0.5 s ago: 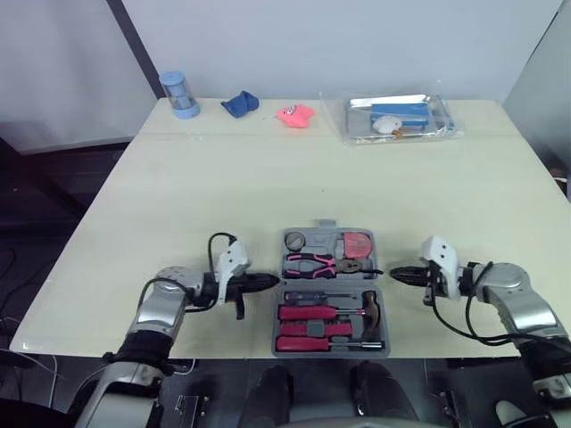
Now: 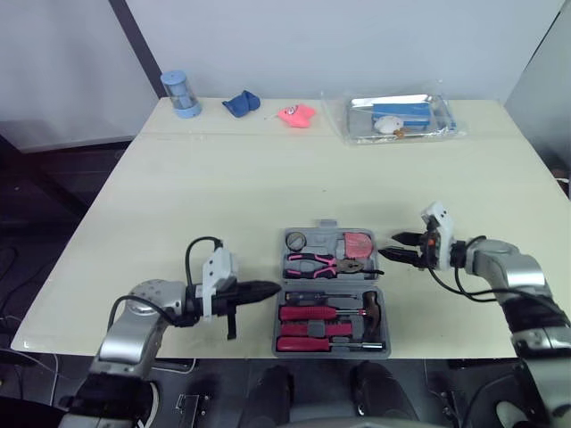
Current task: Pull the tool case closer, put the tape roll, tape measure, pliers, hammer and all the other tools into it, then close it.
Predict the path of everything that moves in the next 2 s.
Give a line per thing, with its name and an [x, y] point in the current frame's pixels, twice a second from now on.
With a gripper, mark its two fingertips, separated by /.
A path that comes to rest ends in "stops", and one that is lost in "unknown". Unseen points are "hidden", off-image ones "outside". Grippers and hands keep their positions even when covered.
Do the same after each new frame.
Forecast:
grey tool case: [330, 292] [326, 292] [325, 291] [324, 289] [325, 310]
black tape roll: [295, 241] [288, 242] [285, 240] [283, 238] hidden
left gripper: [281, 286]/[280, 288] [299, 336]/[297, 338] [298, 334]/[296, 336] [297, 332]/[295, 335] [240, 337]/[238, 339]
right gripper: [391, 237]/[377, 251] [358, 240]/[364, 242] [350, 237]/[358, 240] [342, 234]/[353, 238] [356, 265]/[347, 254]

